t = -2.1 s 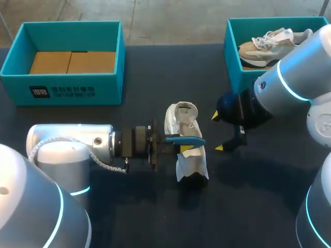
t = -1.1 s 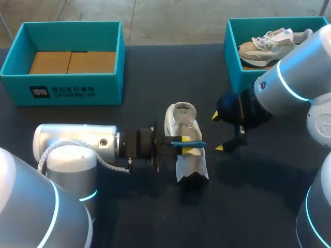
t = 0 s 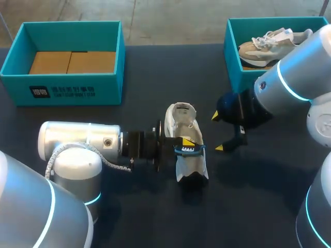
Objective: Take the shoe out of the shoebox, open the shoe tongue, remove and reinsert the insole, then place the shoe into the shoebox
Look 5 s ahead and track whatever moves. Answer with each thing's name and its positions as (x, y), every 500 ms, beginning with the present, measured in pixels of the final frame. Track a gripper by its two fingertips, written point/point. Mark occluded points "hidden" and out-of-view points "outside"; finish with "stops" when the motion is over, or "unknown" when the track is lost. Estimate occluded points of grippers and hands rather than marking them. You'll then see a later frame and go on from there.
black and blue insole: (189, 148) (189, 148) (192, 150) (189, 147) (189, 145) (189, 142) (191, 145) (190, 144) stops
robot's left gripper: (194, 146)/(194, 148) (193, 146)/(193, 149) (194, 142)/(194, 149) (188, 147)/(188, 150) (188, 149)/(188, 151) (187, 146)/(187, 148) (189, 145)/(190, 146) (189, 142)/(189, 146) (187, 148)/(187, 150) (187, 142)/(187, 144) (189, 138)/(189, 149)

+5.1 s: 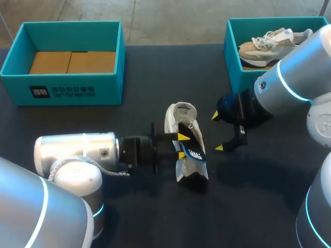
robot's left gripper: (189, 140)/(189, 150) (190, 147)/(190, 148) (188, 142)/(188, 145) (192, 142)/(192, 147) (192, 146)/(192, 147) (190, 143)/(190, 145) (192, 143)/(192, 148) (191, 145)/(191, 146) (191, 137)/(190, 144) (188, 138)/(188, 145) (192, 149)/(192, 149)

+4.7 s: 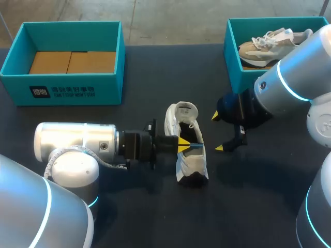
robot's left gripper: (189, 144)/(189, 145) (191, 145)/(191, 151) (186, 129)/(185, 151) (181, 134)/(180, 138) (178, 134)/(178, 134) (177, 135)/(177, 136) (177, 134)/(177, 135) (172, 130)/(172, 130) (176, 122)/(175, 122) (180, 127)/(179, 127) (183, 138)/(182, 138)
robot's right gripper: (219, 148)/(215, 122) (219, 148)/(215, 122) (219, 148)/(215, 122) (219, 148)/(215, 122) (219, 148)/(215, 122) (232, 141)/(228, 114) (251, 126)/(245, 100) (269, 114)/(261, 87) (279, 102)/(271, 76) stops

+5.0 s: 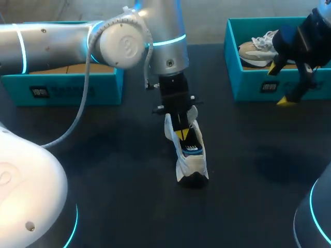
robot's left gripper: (183, 138)/(182, 138) (187, 146)/(186, 146) (192, 148)/(191, 148) (194, 153)/(193, 154) (194, 145)/(193, 145) (198, 147)/(197, 148) (198, 156)/(197, 156) (198, 158)/(198, 158) (197, 160)/(196, 160) (198, 147)/(197, 148) (195, 137)/(189, 138)

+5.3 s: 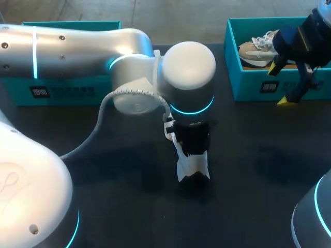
robot's left gripper: (201, 137)/(185, 140) (203, 135)/(176, 140) (203, 132)/(177, 138) (205, 133)/(178, 139) (203, 118)/(175, 121) (200, 96)/(176, 101) (192, 104)/(178, 106) (190, 117)/(178, 118) (191, 116)/(180, 117) (192, 120)/(180, 120) (193, 118)/(182, 118)

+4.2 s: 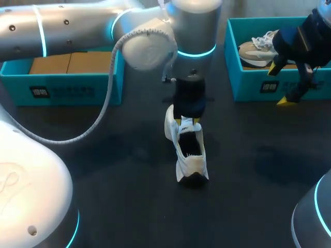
robot's left gripper: (192, 122)/(180, 123) (191, 117)/(179, 118) (195, 119)/(184, 119) (190, 126)/(179, 125) (193, 125)/(182, 125) (189, 130)/(182, 130) (190, 130)/(182, 131) (194, 139)/(185, 141) (189, 127)/(176, 133) (187, 120)/(165, 137) (186, 120)/(164, 137)

